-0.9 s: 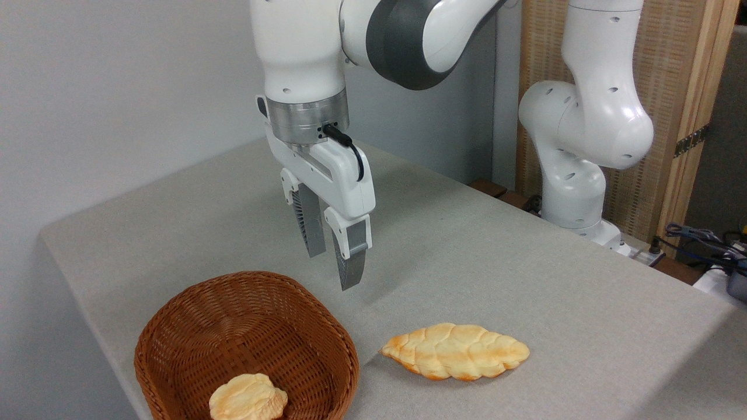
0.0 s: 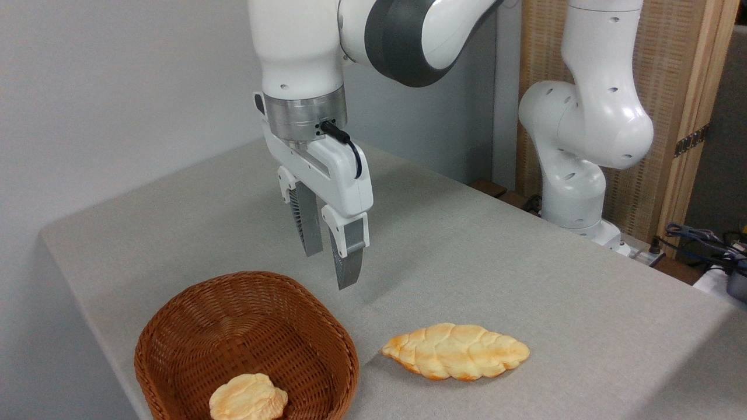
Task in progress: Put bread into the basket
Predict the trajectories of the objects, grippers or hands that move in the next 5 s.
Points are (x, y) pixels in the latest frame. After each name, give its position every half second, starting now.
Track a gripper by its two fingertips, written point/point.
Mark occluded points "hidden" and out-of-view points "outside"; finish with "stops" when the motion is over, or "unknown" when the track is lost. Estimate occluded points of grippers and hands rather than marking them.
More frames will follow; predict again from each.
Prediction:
long braided bread: (455, 351) (455, 351) (455, 351) (455, 352) (455, 353) (455, 354) (456, 353) (456, 352) (456, 352) (455, 351) (430, 333)
robot gripper: (313, 253)/(347, 286) (345, 271)/(377, 310) (419, 313)/(440, 351) (424, 320)/(442, 358) (428, 328)/(444, 365) (433, 336)/(446, 372) (437, 338)/(450, 375) (440, 340)/(452, 376) (439, 342)/(450, 373) (438, 343)/(448, 369) (415, 325)/(424, 347)

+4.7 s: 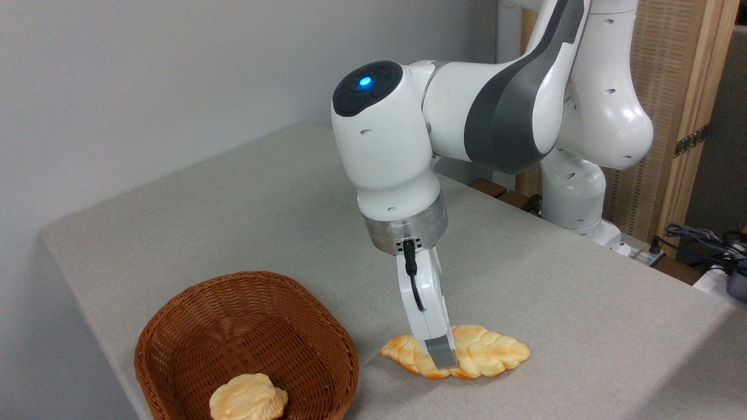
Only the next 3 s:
long braided bread: (455, 351) (414, 321) (373, 291) (296, 278) (235, 289) (235, 318) (240, 351)
robot gripper: (438, 344)/(447, 367) (401, 313)/(408, 333) (364, 282)/(369, 298) (288, 267)/(300, 282) (226, 276)/(243, 295) (221, 278)/(242, 306) (218, 270)/(245, 310)

